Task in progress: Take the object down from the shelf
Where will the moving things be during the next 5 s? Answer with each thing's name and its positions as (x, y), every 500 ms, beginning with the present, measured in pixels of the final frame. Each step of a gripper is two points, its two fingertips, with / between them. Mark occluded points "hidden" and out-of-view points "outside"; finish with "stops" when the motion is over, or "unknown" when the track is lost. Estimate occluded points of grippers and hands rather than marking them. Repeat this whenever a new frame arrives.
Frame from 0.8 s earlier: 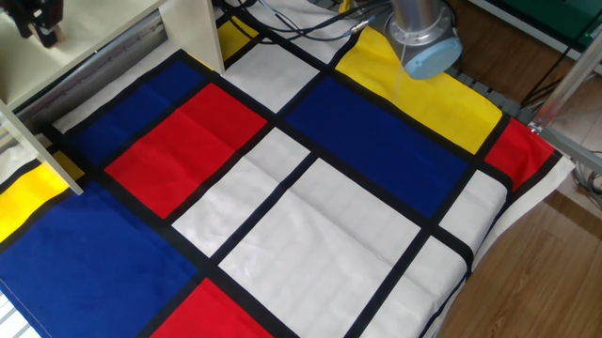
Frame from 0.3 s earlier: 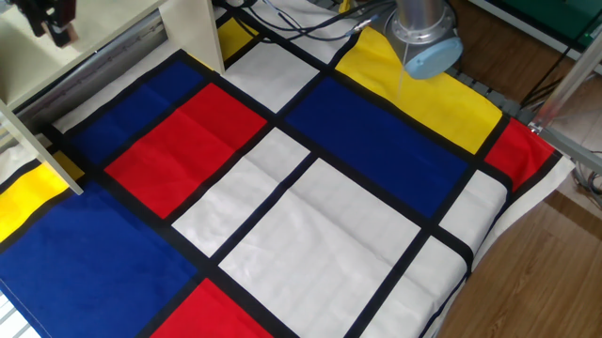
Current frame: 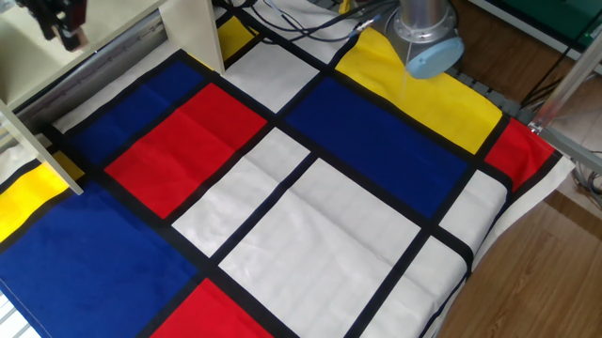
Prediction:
small wooden block: (71, 37) (100, 53) (119, 66) (136, 78) (144, 80) (156, 86) (159, 93) (171, 122) (182, 151) (182, 167) (182, 165)
gripper: (66, 37)/(65, 37) (88, 51)/(88, 51) (114, 67)/(114, 67) (129, 81)/(128, 81) (140, 82)/(139, 81) (152, 88)/(151, 88) (154, 90)/(153, 89) (169, 113)/(168, 112) (178, 147)/(178, 147) (175, 171)/(175, 171) (174, 171)/(173, 171)

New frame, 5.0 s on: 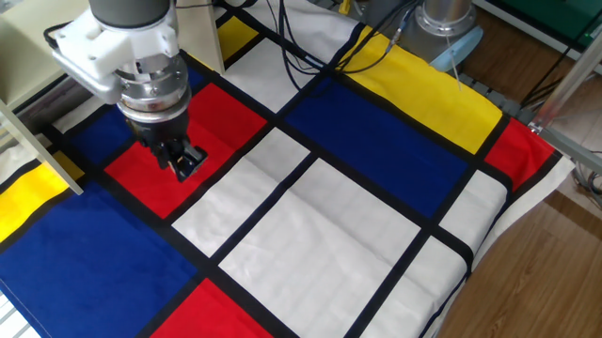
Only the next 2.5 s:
small wooden block: (182, 165) (184, 169) (188, 186) (191, 205) (194, 214) (198, 223)
gripper: (175, 170)/(174, 170) (177, 174)/(176, 174) (181, 191)/(181, 190) (185, 212)/(184, 211) (186, 226)/(185, 225) (197, 235)/(183, 225)

